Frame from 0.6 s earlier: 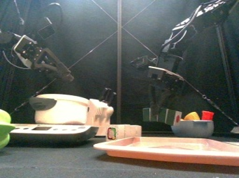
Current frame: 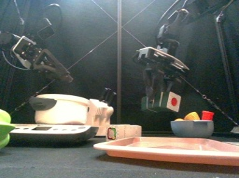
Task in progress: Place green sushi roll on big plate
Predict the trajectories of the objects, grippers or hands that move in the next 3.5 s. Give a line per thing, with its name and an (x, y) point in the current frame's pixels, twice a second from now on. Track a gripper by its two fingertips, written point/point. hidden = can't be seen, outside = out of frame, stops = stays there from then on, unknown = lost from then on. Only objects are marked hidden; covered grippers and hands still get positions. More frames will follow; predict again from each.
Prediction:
green sushi roll: (161, 103) (163, 113) (166, 123) (171, 130) (171, 133) (167, 133) stops
right gripper: (150, 107)/(165, 105) (150, 116)/(169, 116) (150, 126)/(173, 127) (153, 135)/(176, 135) (151, 138)/(176, 137) (147, 128)/(174, 129) (147, 122)/(173, 124) (146, 119)/(173, 122)

